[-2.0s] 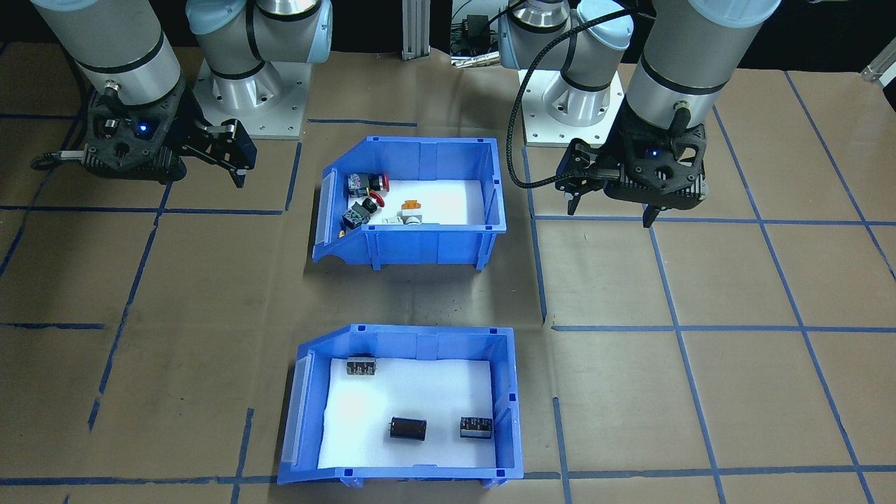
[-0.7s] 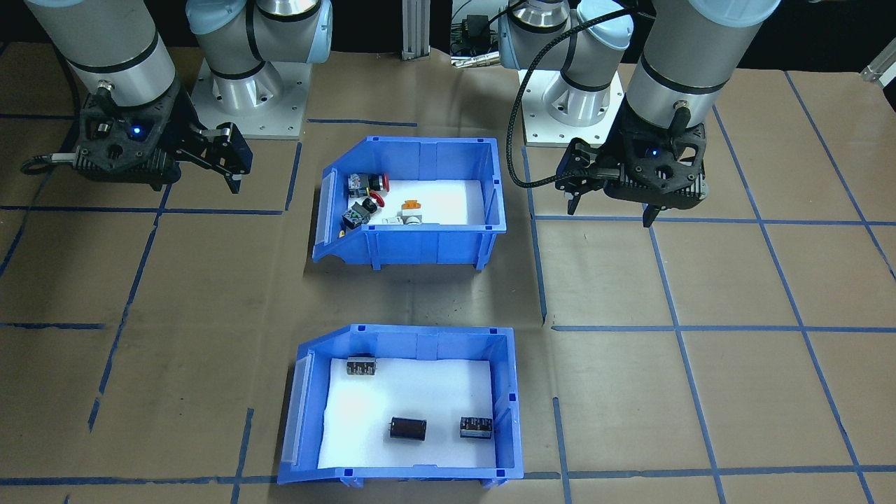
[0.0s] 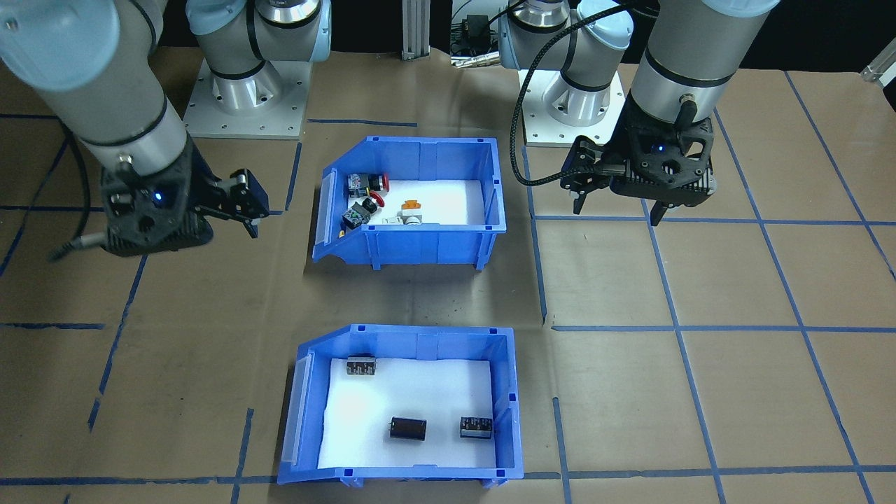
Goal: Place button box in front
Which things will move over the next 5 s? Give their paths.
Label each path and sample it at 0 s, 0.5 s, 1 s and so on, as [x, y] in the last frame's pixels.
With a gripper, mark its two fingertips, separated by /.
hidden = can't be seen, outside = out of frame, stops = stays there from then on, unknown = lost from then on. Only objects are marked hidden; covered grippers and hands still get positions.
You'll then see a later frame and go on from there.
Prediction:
blue bin with push buttons: [412, 202] [412, 202] [412, 202] [412, 202] [412, 202] [412, 202] [412, 202] [412, 200] [412, 197] [413, 194] [428, 222]
blue bin with black capacitors: [403, 405] [403, 405] [403, 405] [403, 405] [403, 405] [403, 404] [398, 403] [350, 404] [250, 409] [150, 414] [112, 368]
left gripper: [176, 244]/[255, 237] [249, 288]/[303, 279] [322, 332]/[350, 321] [389, 368]/[397, 355] [430, 379]/[432, 364] [428, 371]/[431, 358] [426, 369]/[427, 358] [374, 368]/[376, 358] [262, 367]/[265, 357] [151, 366]/[155, 356] [102, 318]/[106, 308]
right gripper: [577, 214]/[654, 225] [565, 212]/[640, 218] [553, 210]/[626, 211] [532, 201]/[598, 195] [492, 173]/[537, 158] [477, 149]/[494, 135] [457, 155]/[466, 144] [442, 158]/[446, 148] [431, 157]/[434, 148] [420, 156]/[423, 147] [437, 179]/[440, 171]

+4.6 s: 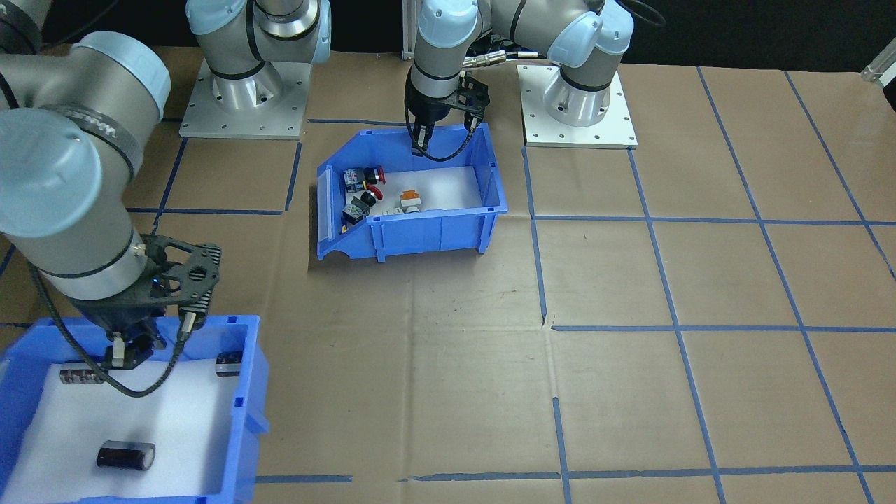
blue bin with push buttons: [413, 193] [434, 233] [439, 291] [418, 382] [405, 426] [401, 413] [400, 406] [402, 411] stops
blue bin with black capacitors: [123, 416] [108, 350] [99, 303] [102, 290] [111, 274] [127, 256] [149, 238] [185, 222] [224, 212] [267, 214] [311, 216]
left gripper: [120, 365]/[125, 356] [95, 300]/[99, 291] [80, 253]/[84, 244] [83, 239]/[88, 230] [94, 222]/[98, 214] [113, 203]/[118, 196] [140, 185]/[144, 178] [185, 169]/[189, 162] [232, 161]/[235, 154] [282, 167]/[284, 159] [332, 172]/[333, 164]
right gripper: [417, 155]/[420, 147] [445, 188]/[447, 180] [457, 243]/[460, 234] [443, 338]/[446, 328] [433, 383]/[436, 373] [429, 369]/[432, 359] [426, 360]/[428, 350] [426, 364]/[428, 354] [435, 349]/[448, 338] [459, 302]/[503, 284] [484, 254]/[557, 231]

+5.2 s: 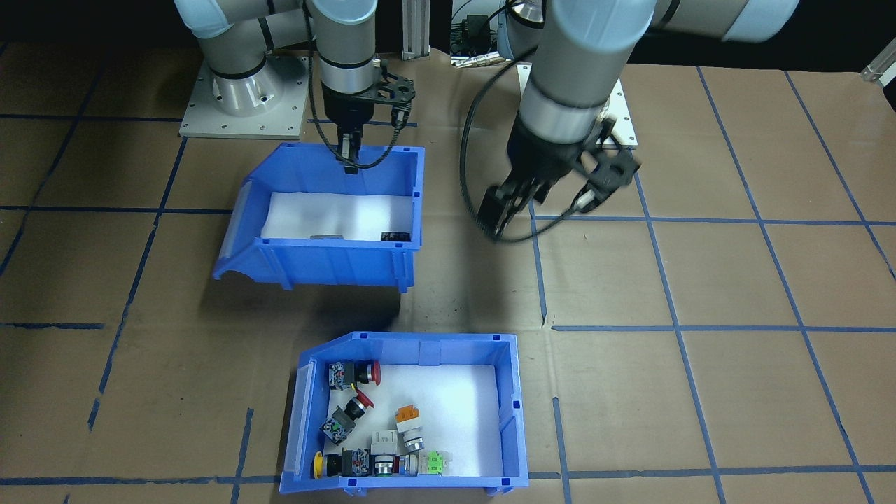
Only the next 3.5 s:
blue bin with black capacitors: [326, 217] [340, 220] [353, 222] [363, 224] stops
left gripper: [350, 174]/[351, 165] [362, 177]/[363, 168] [374, 180]/[375, 170] [370, 184]/[377, 171] [324, 191]/[353, 169] [279, 198]/[329, 166] [204, 195]/[274, 184] [173, 174]/[248, 178]
right gripper: [493, 237]/[577, 211] [517, 192]/[594, 176] [541, 148]/[612, 142] [559, 116]/[624, 116] stops

